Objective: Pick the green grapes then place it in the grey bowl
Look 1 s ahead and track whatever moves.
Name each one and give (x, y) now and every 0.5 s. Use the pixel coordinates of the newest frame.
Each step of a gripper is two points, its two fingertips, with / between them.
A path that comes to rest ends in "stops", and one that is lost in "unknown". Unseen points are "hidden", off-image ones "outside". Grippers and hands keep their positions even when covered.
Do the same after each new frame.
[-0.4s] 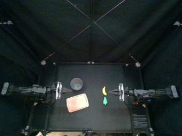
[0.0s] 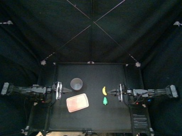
robot's right gripper: (107, 94)/(107, 94) (109, 98)/(109, 98) (105, 101)/(108, 100)

